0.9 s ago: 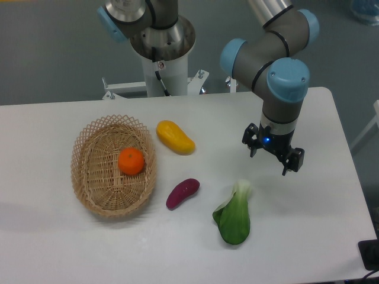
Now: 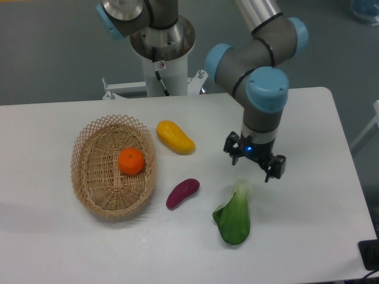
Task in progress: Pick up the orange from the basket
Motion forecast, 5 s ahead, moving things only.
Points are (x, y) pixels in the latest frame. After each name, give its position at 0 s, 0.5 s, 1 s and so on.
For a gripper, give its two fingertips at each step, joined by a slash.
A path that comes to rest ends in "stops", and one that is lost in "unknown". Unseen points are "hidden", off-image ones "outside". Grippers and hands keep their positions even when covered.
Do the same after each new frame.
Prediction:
orange: (131, 161) (131, 161) (131, 161) (131, 161) (131, 161) (131, 161) (131, 161) (132, 161) (160, 162) (194, 163) (229, 164)
gripper: (266, 180)/(235, 164) (238, 188)/(207, 174) (190, 189)/(162, 173) (158, 178)/(134, 158) (142, 174)/(121, 153) (138, 173)/(119, 152) (136, 171)/(118, 150) (136, 166)/(128, 157) (141, 167)/(131, 156) (175, 174)/(164, 167) (233, 166)/(221, 160)

